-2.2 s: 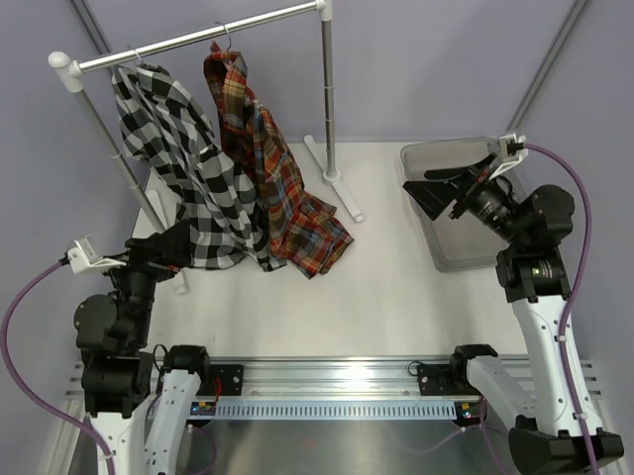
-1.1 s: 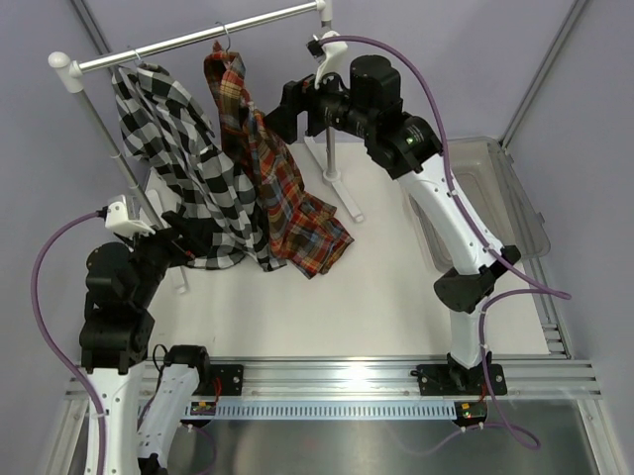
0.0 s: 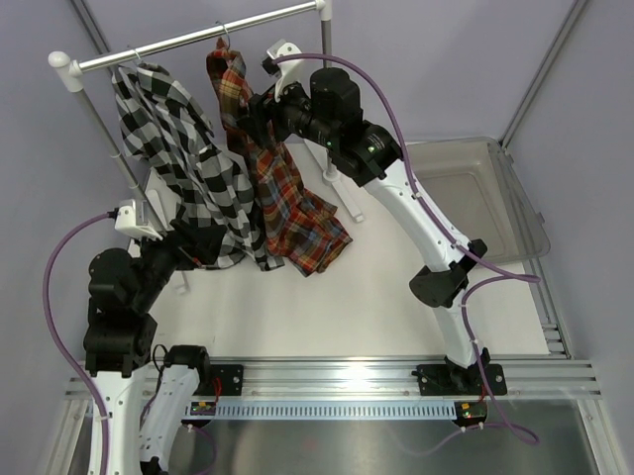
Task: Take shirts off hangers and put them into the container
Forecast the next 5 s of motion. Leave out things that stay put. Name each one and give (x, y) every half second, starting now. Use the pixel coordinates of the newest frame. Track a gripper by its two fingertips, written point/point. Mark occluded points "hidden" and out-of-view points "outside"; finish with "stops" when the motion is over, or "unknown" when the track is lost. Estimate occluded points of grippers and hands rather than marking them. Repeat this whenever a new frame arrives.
red plaid shirt: (280, 176) (266, 163) (264, 154) (272, 145) (295, 163) (332, 218) (336, 232) (337, 236) (336, 235) stops
pink hanger: (233, 78) (209, 83) (217, 74) (239, 61) (263, 89) (292, 172) (298, 193) stops
robot's left gripper: (193, 229)/(224, 225) (197, 231)/(227, 230) (201, 233)/(231, 232) (213, 229)/(239, 233) (210, 199)/(234, 211) (279, 167)/(297, 175) (278, 164)/(295, 171) (295, 171)/(303, 175) (302, 171)/(302, 171) (301, 166)/(301, 166) (296, 167)/(296, 167)
robot's right gripper: (238, 123)/(259, 104) (248, 102)/(248, 102) (252, 92)/(253, 92) (265, 75)/(266, 74) (299, 87)/(299, 87) (340, 178)/(340, 178) (350, 198)/(351, 198) (348, 196)/(349, 196) (349, 196)/(349, 196) (370, 219)/(391, 196) (369, 222)/(376, 215)

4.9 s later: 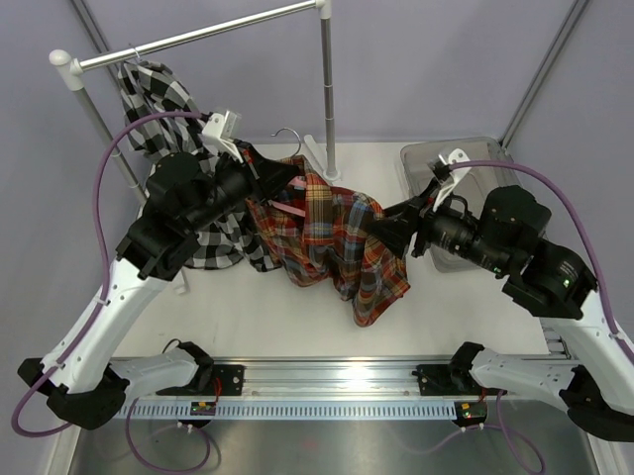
red plaid shirt: (332, 235) (331, 235) (330, 234) (333, 234) (351, 235) (364, 229) (370, 236) (374, 246) (381, 208) (424, 155) (467, 165)
pink hanger: (298, 196) (296, 197) (295, 196) (299, 196) (308, 206) (302, 197) (320, 214) (346, 239) (268, 327) (240, 354) (319, 310)
robot's left gripper: (297, 167)/(297, 167) (295, 168)/(295, 168) (294, 168)/(294, 168) (295, 166)/(295, 166) (296, 181)/(296, 181) (290, 182)/(290, 182) (287, 156)/(287, 156) (335, 187)/(335, 187) (244, 273)/(244, 273) (229, 295)/(229, 295) (313, 275)/(313, 275)
robot's right gripper: (368, 224)/(380, 212) (380, 224)/(388, 216) (377, 226)/(385, 218) (381, 229)/(381, 229) (431, 183)/(431, 183) (470, 166)/(470, 166) (515, 208)/(515, 208) (410, 190)/(410, 190) (408, 110)/(408, 110) outside outside

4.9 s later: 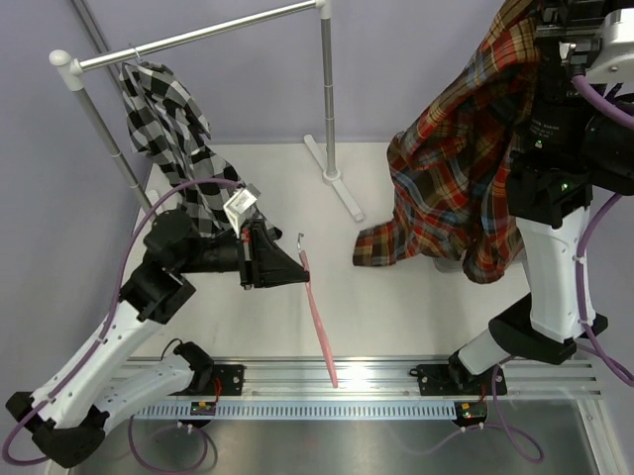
red plaid shirt: (464, 163) (490, 178) (482, 166) (464, 168) (454, 183) (445, 202) (446, 209) (451, 209) (456, 208) stops
pink hanger: (317, 312) (332, 302) (346, 292) (352, 284) (359, 272) (366, 257) (366, 252) (363, 253) stops
robot's left gripper: (310, 275)/(310, 275) (329, 268)/(329, 268) (344, 264)/(344, 264) (349, 256)/(349, 256) (357, 239)/(357, 239) (358, 218)/(358, 218) (350, 222)/(350, 222) (350, 226)/(350, 226) (344, 226)/(344, 226) (345, 222)/(345, 222) (346, 220)/(346, 220)
robot's right gripper: outside outside outside outside (509, 87)/(509, 87) (508, 146)/(508, 146) (451, 220)/(452, 221) (451, 184)/(482, 201) (391, 265)/(418, 274) (396, 280)/(427, 291) (384, 267)/(413, 276)

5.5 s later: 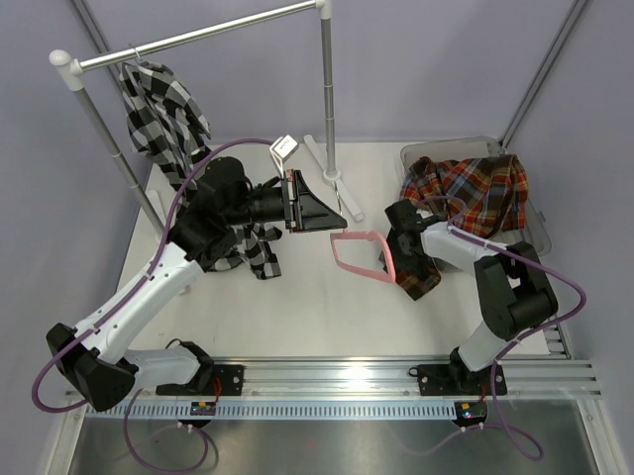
red plaid shirt: (458, 208) (458, 193) (458, 178) (458, 164) (456, 199) (458, 200) stops
pink hanger: (362, 251) (361, 252) (360, 252) (359, 252) (367, 239) (360, 230) (328, 241) (327, 232) (330, 231) (334, 228) (337, 218)
robot's left gripper: (346, 222)/(346, 222) (346, 222)/(346, 222) (345, 221)/(345, 221) (343, 221)/(343, 221) (353, 204)/(353, 204) (351, 195)/(351, 195) (326, 210)/(326, 210) (327, 202)/(327, 202) (332, 201)/(332, 201) (335, 199)/(335, 199) (303, 170)/(328, 186)
robot's right gripper: (387, 264)/(408, 273) (392, 268)/(404, 273) (395, 270)/(395, 270) (458, 71)/(458, 71) (476, 163)/(476, 163) (455, 181)/(487, 195) (394, 204)/(417, 203) (371, 240)/(391, 238) (357, 241)/(373, 238) (361, 242)/(361, 242) (363, 234)/(363, 234)

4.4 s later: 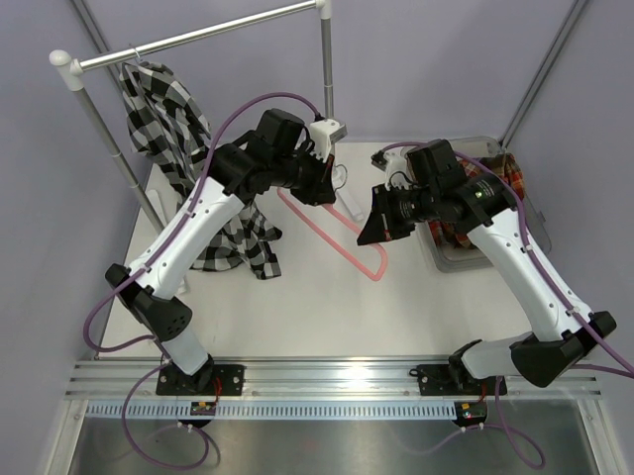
pink hanger: (333, 229) (338, 225) (312, 139) (293, 101) (274, 63) (250, 54) (255, 46) (267, 39) (274, 39) (272, 41) (263, 45)
robot's left gripper: (335, 199)/(335, 199) (314, 175)/(337, 189) (286, 205)/(302, 220) (298, 243)/(311, 257) (313, 258)/(325, 273) (327, 287)/(338, 307) (351, 319)/(364, 345) (344, 301)/(359, 327) (346, 304)/(361, 331) (341, 305)/(356, 332) (343, 308)/(358, 335)
robot's right gripper: (361, 242)/(361, 242) (363, 240)/(363, 240) (334, 164)/(334, 164) (316, 133)/(316, 133) (301, 99)/(301, 99) (282, 95)/(282, 95) (279, 79)/(279, 79) (291, 75)/(291, 75) (296, 73)/(296, 73) (294, 75)/(295, 75) (291, 79)/(300, 71)

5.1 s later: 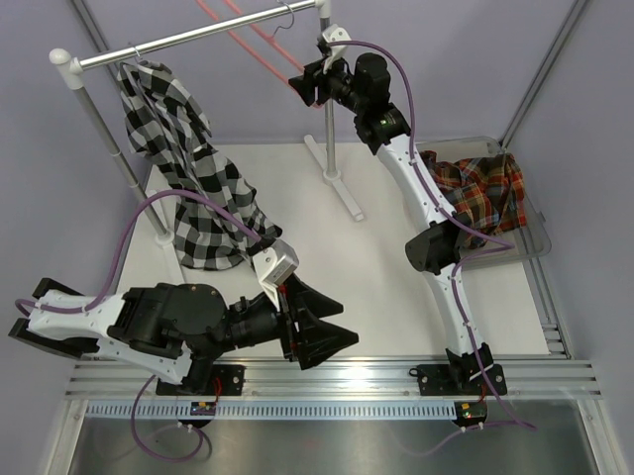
pink hanger: (261, 47) (297, 65) (296, 67) (290, 69) (287, 67) (296, 66) (295, 65) (290, 61) stops
black-and-white checked shirt: (194, 180) (194, 180) (194, 180) (194, 180) (194, 180) (194, 180) (194, 180) (194, 177) (194, 173) (201, 173) (213, 174)
robot's left gripper: (343, 309)/(358, 335) (344, 297)/(362, 325) (194, 174)/(224, 175) (218, 136)/(273, 131) (333, 155)/(373, 169) (283, 133)/(324, 137) (207, 123)/(252, 118) (186, 121)/(230, 114) (199, 124)/(239, 118) (193, 123)/(223, 115) (208, 126)/(209, 125)
robot's right gripper: (290, 82)/(303, 70) (308, 65)/(340, 38) (331, 125)/(358, 110) (373, 202)/(393, 185) (397, 221)/(424, 205) (415, 233)/(446, 219) (409, 231)/(440, 219) (413, 234)/(443, 221) stops

